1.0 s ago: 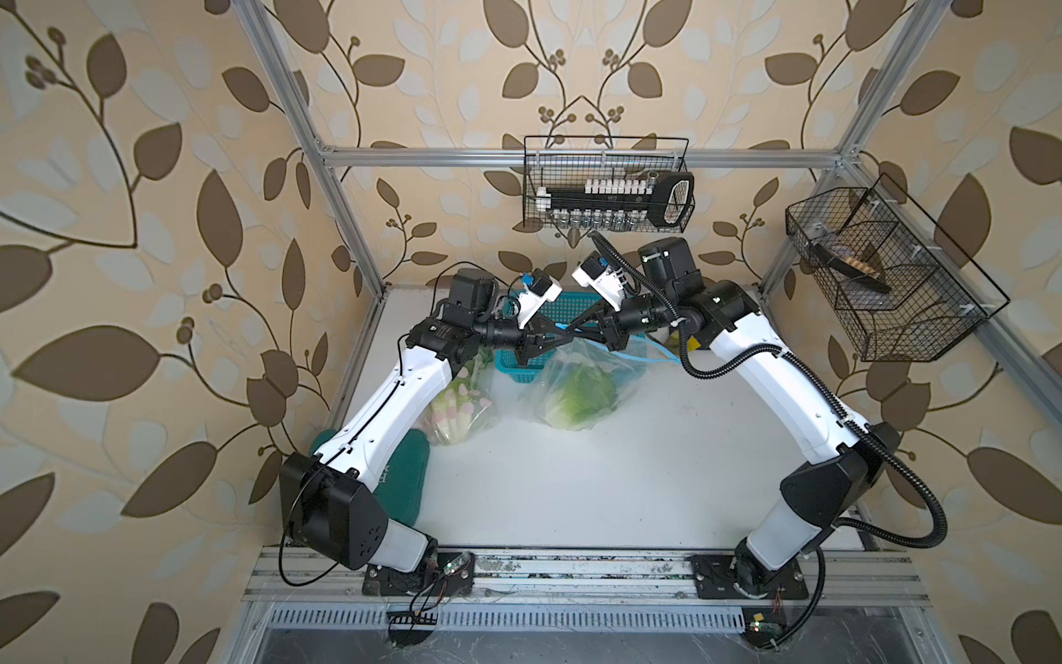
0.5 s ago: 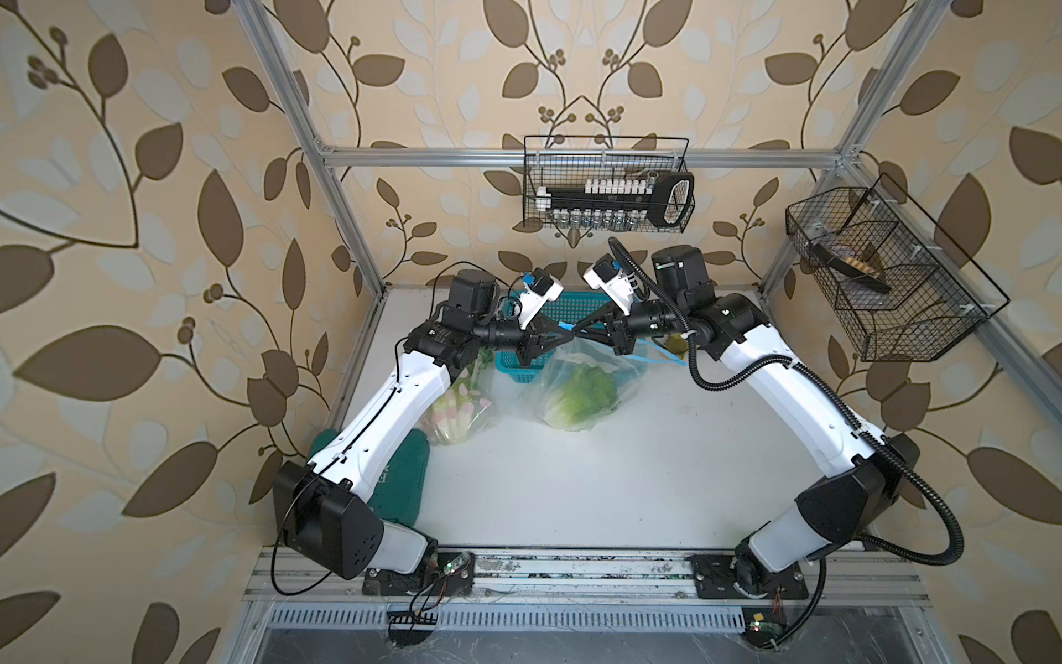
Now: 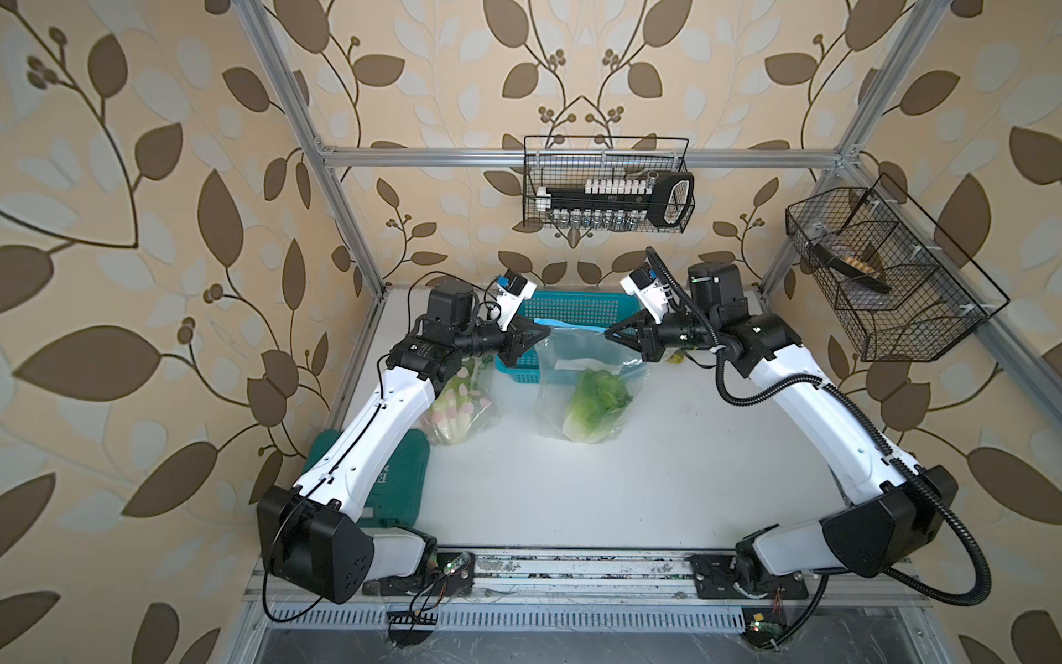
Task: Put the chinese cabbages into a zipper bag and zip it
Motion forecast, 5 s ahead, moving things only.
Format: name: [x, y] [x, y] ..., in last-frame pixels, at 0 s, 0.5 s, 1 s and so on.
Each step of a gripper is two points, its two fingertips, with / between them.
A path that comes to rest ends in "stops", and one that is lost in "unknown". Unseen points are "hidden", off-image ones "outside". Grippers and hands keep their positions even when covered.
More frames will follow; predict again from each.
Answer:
blue-zip clear bag with chinese cabbage: [589, 383] [580, 375] [575, 371] [562, 372] [555, 372] [577, 370] [682, 403] [702, 408] stops
robot's left gripper: [546, 329]/[546, 330] [523, 327]/[524, 327] [521, 326]/[522, 327] [501, 332]/[502, 332] [502, 335]/[503, 335] [515, 348]/[516, 348] [623, 364]/[626, 365] [616, 352]/[636, 358] [547, 360]/[571, 370] [457, 366]/[488, 367] [421, 392]/[452, 386]
robot's right gripper: [608, 332]/[608, 332] [636, 326]/[637, 326] [640, 322]/[641, 321] [630, 366]/[656, 362] [567, 395]/[591, 385] [602, 377]/[603, 376] [701, 415]/[701, 415] [728, 410]/[729, 410] [721, 384]/[757, 398] [725, 360]/[772, 374] [722, 378]/[767, 391]

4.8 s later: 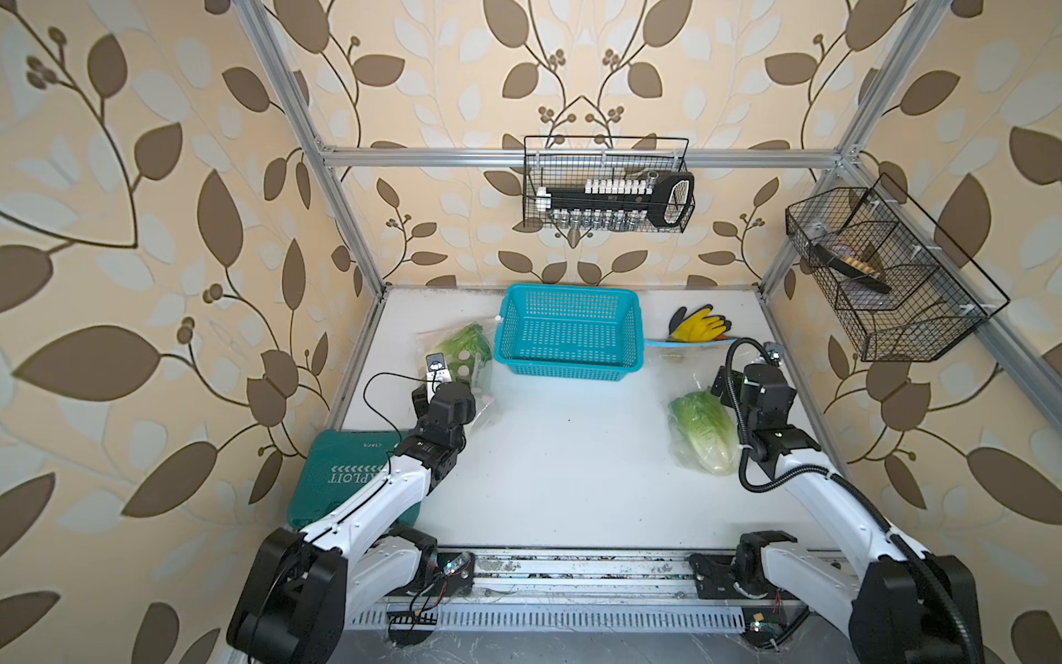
robot's right gripper: [727, 370]/[773, 384] [717, 376]/[761, 389] [711, 377]/[753, 387] [700, 376]/[741, 382] stops

